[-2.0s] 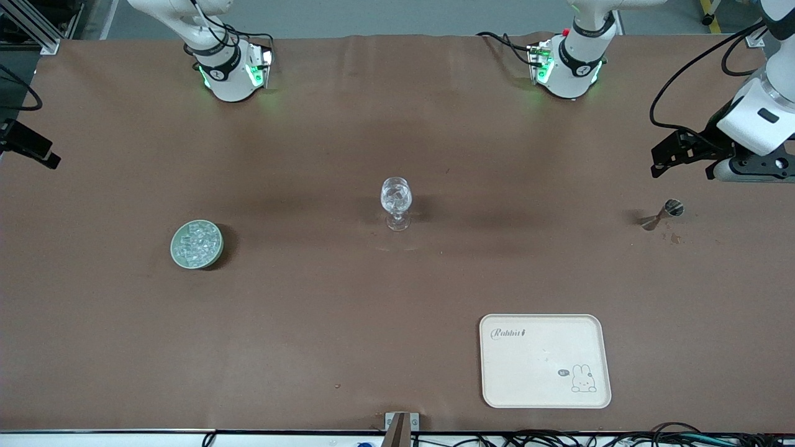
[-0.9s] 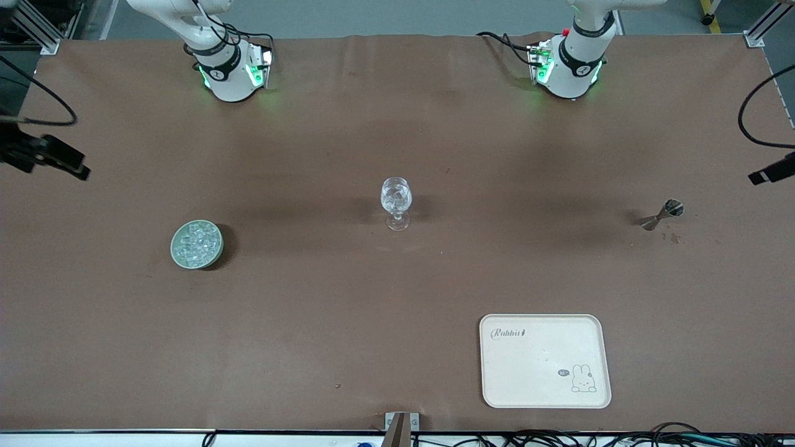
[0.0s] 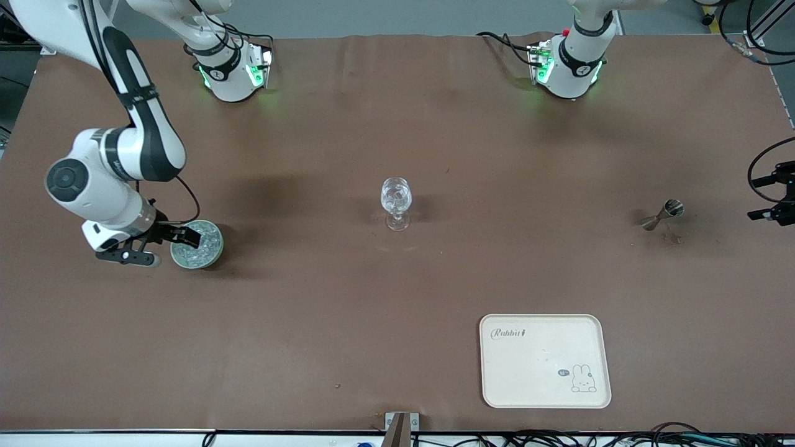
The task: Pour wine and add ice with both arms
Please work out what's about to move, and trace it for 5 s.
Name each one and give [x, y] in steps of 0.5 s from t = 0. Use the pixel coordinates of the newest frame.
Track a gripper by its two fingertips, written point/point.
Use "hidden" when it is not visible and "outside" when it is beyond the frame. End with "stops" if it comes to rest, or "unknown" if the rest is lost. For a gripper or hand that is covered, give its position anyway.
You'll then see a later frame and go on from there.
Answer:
steel jigger: [662, 215] [662, 215] [662, 215] [662, 215] [662, 215] [662, 215] [662, 215] [663, 214] [667, 212] [653, 216] [615, 209]
robot's left gripper: [750, 216]/[752, 186] [725, 229]/[721, 199] [687, 232]/[682, 201] [667, 228]/[661, 199] [661, 227]/[652, 201] [662, 228]/[652, 205] [661, 227]/[652, 205] [657, 217]/[654, 210] [664, 218]/[661, 211] [649, 225]/[647, 216] [607, 215]/[607, 207]
robot's right gripper: [161, 240]/[195, 244] [175, 240]/[205, 244] [180, 239]/[204, 242] [184, 237]/[205, 240] [186, 238]/[206, 240] [192, 240]/[201, 242] [195, 240]/[202, 241] [188, 237]/[209, 241] [194, 238]/[204, 240] [194, 238]/[200, 239] [186, 239]/[192, 240]

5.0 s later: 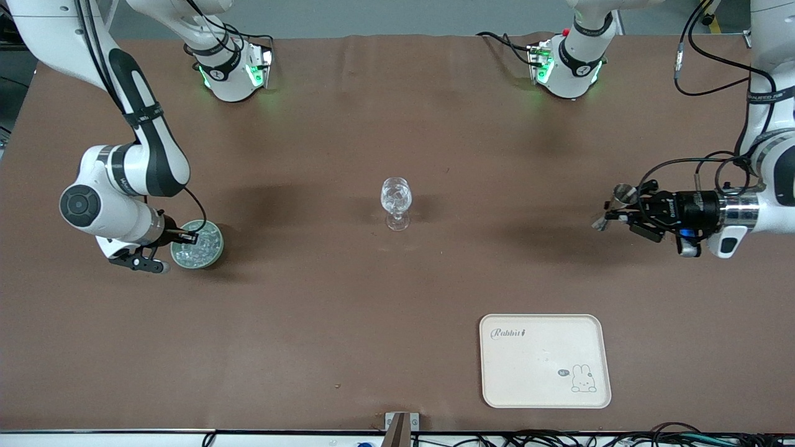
steel jigger: [614, 209] [562, 202] [513, 204] [477, 204] [446, 204] [428, 204] [418, 204] stops
clear ice cube: [197, 240] [171, 243] [122, 225] [92, 206] stops
robot's left gripper: [606, 215]/[605, 207] [554, 207]/[554, 199] [502, 213]/[504, 205] [469, 214]/[471, 206] [440, 215]/[441, 207] [427, 216]/[428, 208] [419, 216]/[421, 208] [420, 218]/[423, 210] [418, 214]/[421, 207] stops
robot's right gripper: [185, 239]/[192, 240] [159, 242]/[166, 244] [108, 229]/[117, 231] [74, 210]/[84, 212] stops

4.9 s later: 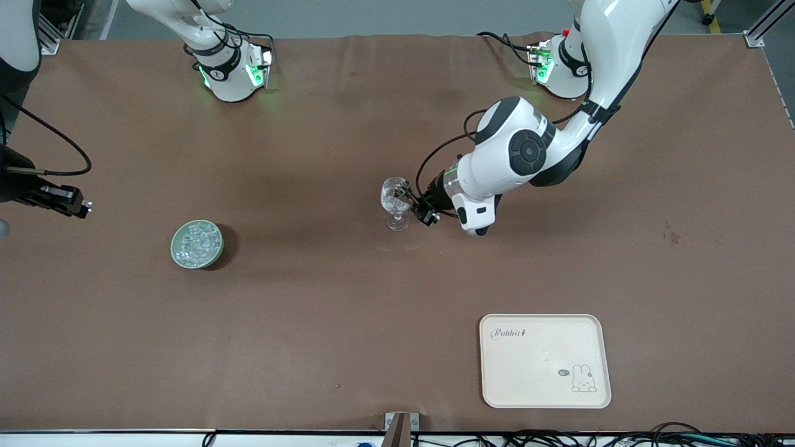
steel jigger: [414, 201] [414, 201] [414, 201] [414, 200] [414, 199] [433, 200] [490, 243] [540, 301] [547, 341] [548, 349] [548, 353]
clear ice cube: [88, 205] [88, 205] [88, 205] [88, 205] [92, 205] [134, 203] [245, 199] [356, 195] [398, 189] stops
robot's left gripper: [414, 210]/[417, 203] [415, 210]/[419, 204] [417, 212]/[421, 205] [417, 210]/[421, 204] [415, 206]/[418, 199] [436, 211]/[439, 203] [489, 255]/[489, 246] [534, 309]/[531, 300] [545, 352]/[541, 343] [540, 361]/[535, 353] [539, 366]/[534, 359]
robot's right gripper: [74, 212]/[84, 213] [74, 212]/[84, 213] [74, 212]/[85, 213] [75, 212]/[85, 213] [75, 212]/[85, 213] [115, 210]/[125, 212] [224, 204]/[234, 207] [335, 204]/[343, 207] [386, 183]/[394, 185] [390, 184]/[397, 186] [392, 181]/[400, 184]

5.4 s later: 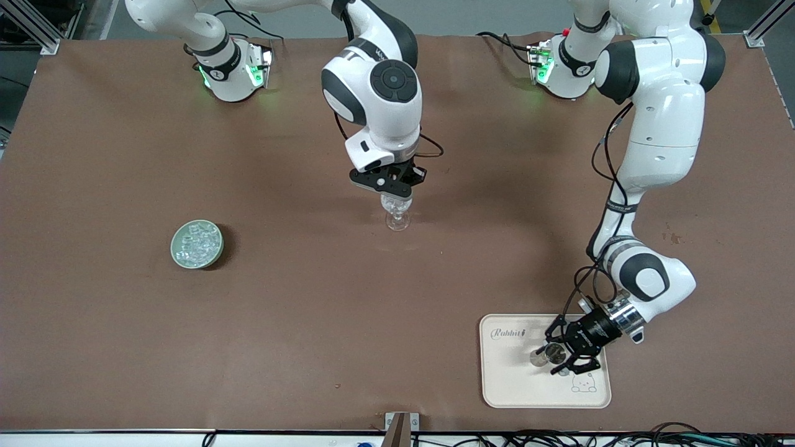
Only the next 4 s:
robot's left gripper: [552, 373]/[539, 356] [579, 369]/[558, 334] [613, 341]/[605, 303] [658, 322]/[672, 299] [706, 271]/[744, 267] [702, 206]/[755, 211] [673, 153]/[725, 159] [662, 170]/[713, 177] [661, 185]/[712, 188]
robot's right gripper: [392, 183]/[399, 185] [387, 182]/[405, 187] [361, 187]/[391, 198] [180, 207]/[223, 227] [20, 193]/[68, 210] outside/[50, 168] [10, 159]/[60, 170] [2, 160]/[54, 168] outside/[49, 168]

